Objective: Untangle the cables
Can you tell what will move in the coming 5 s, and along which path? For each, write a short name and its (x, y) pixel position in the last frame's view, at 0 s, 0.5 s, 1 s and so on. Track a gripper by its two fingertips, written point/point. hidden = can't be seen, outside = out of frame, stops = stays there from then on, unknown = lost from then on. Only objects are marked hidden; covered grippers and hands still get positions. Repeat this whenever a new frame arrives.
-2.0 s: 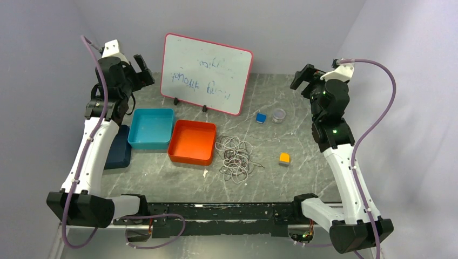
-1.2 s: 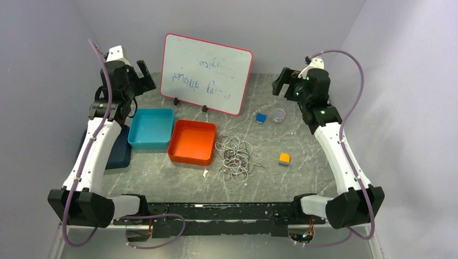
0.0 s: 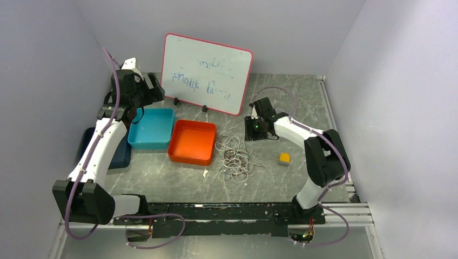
robot's left gripper: (145, 96)/(164, 91) (146, 96)/(164, 91) (147, 97)/(165, 92) (149, 98)/(166, 93) (149, 98)/(168, 93) (149, 96)/(168, 90) (172, 98)/(191, 96) stops
robot's right gripper: (245, 140)/(252, 139) (244, 144)/(251, 143) (244, 141)/(253, 139) (244, 145)/(253, 144) (247, 147)/(249, 146) (247, 135)/(247, 135) (246, 133)/(247, 133) (246, 134)/(246, 133) (249, 142)/(256, 141) (253, 147)/(253, 147) (253, 129)/(253, 129)

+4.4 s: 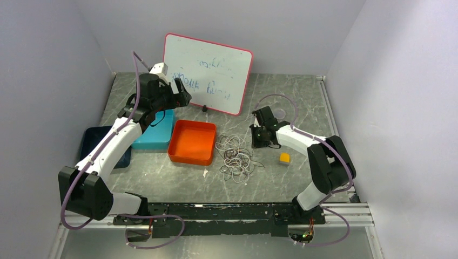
white cable: (235, 150) (235, 149) (235, 147) (235, 148) (235, 148) (235, 142) (238, 134) (239, 126) (244, 107) (250, 92) (252, 84)
robot's left gripper: (172, 99)/(190, 96) (174, 99)/(192, 97) (181, 102)/(199, 100) (181, 103)/(199, 101) (181, 103)/(199, 101) (195, 108)/(212, 109) (224, 123)/(239, 129) (235, 128)/(248, 136) (239, 129)/(251, 136) (234, 134)/(246, 141) (227, 128)/(240, 135)
robot's right gripper: (252, 147)/(253, 147) (253, 131)/(253, 131) (251, 133)/(251, 133) (251, 139)/(252, 139) (251, 139)/(251, 139) (251, 124)/(251, 124) (251, 112)/(251, 112) (249, 104)/(249, 104) (258, 78)/(258, 78) (275, 54)/(275, 54) (277, 42)/(277, 42)

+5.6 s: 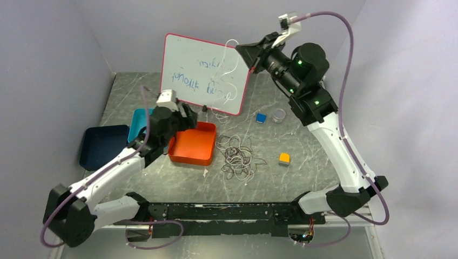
white cable: (225, 84) (202, 101) (194, 116) (192, 126) (191, 130) (193, 135) (193, 138) stops
robot's left gripper: (181, 114)/(197, 113) (155, 119)/(172, 114) (150, 121)/(167, 115) (150, 121)/(167, 116) (151, 122)/(168, 117) (154, 123)/(168, 118) (156, 123)/(168, 119) (157, 123)/(171, 119) (160, 125)/(176, 122) stops
robot's right gripper: (238, 46)/(238, 46) (210, 56)/(210, 56) (199, 81)/(199, 81) (194, 102)/(194, 102) (195, 111)/(195, 111) (197, 118)/(197, 118) (196, 129)/(196, 129) (198, 136)/(201, 134) (197, 129)/(207, 123) (213, 124)/(225, 120) (234, 129)/(245, 127)

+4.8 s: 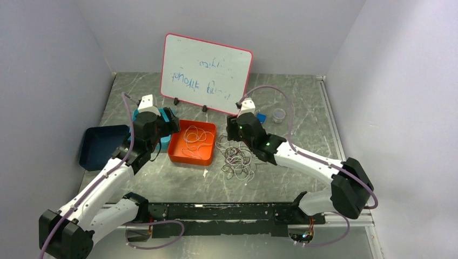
white cable: (238, 161) (238, 161) (238, 161) (238, 161) (238, 161) (238, 161) (238, 161) (238, 160) (241, 154) (244, 141) (239, 134)
thin dark cable: (236, 155) (236, 155) (236, 155) (236, 155) (236, 155) (236, 155) (236, 155) (236, 155) (240, 152) (250, 143) (246, 140)
robot's left gripper: (160, 122)/(177, 118) (159, 123)/(177, 120) (160, 122)/(178, 120) (163, 122)/(180, 120) (168, 121)/(184, 120) (174, 120)/(189, 119) (177, 120)/(192, 120) (177, 120)/(192, 120) (178, 120)/(193, 120) (196, 116)/(210, 119) (218, 114)/(230, 117)
robot's right gripper: (228, 127)/(239, 125) (243, 139)/(255, 138) (251, 137)/(263, 138) (246, 143)/(257, 143) (247, 141)/(254, 140) (248, 145)/(254, 144) (247, 154)/(252, 154) (249, 154)/(250, 154) (249, 139)/(249, 139) (248, 121)/(249, 121) (246, 114)/(247, 114)

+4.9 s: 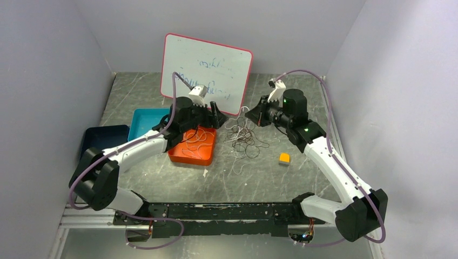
white cable: (240, 134) (238, 133) (238, 128) (239, 123) (241, 112) (250, 97) (260, 83) (271, 73) (289, 59) (308, 53) (335, 49)
robot's left gripper: (215, 114)/(228, 117) (232, 113)/(240, 121) (244, 119)/(251, 127) (251, 130)/(257, 137) (251, 140)/(256, 145) (249, 143)/(254, 148) (248, 145)/(253, 149) (246, 146)/(252, 151) (246, 148)/(250, 151) (246, 151)/(246, 151) (245, 152)/(245, 152)
robot's right gripper: (246, 114)/(247, 114) (247, 113)/(247, 113) (245, 110)/(246, 110) (246, 102)/(246, 102) (249, 81)/(249, 81) (260, 64)/(260, 64) (273, 49)/(273, 48) (290, 34)/(290, 34) (316, 13)/(317, 13) outside outside

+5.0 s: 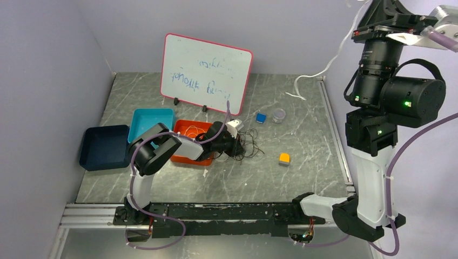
white cable: (335, 49) (328, 59) (303, 49) (280, 51) (227, 57) (205, 89) (197, 109) (196, 120) (196, 127) (195, 134) (196, 138)
robot's left gripper: (245, 152)/(245, 152) (242, 148)/(247, 151) (241, 126)/(250, 135) (210, 119)/(222, 124) (167, 117)/(182, 115) (138, 123)/(157, 117) (137, 125)/(157, 118) (138, 126)/(158, 119) (141, 125)/(161, 119) (145, 124)/(164, 119) (148, 124)/(167, 119)
robot's right gripper: outside outside outside (287, 6)/(287, 6) (235, 24)/(236, 24) (201, 48)/(201, 48) (194, 72)/(195, 71) (190, 93)/(190, 93) (189, 116)/(190, 116) (193, 130)/(193, 129) (204, 138)/(204, 138)

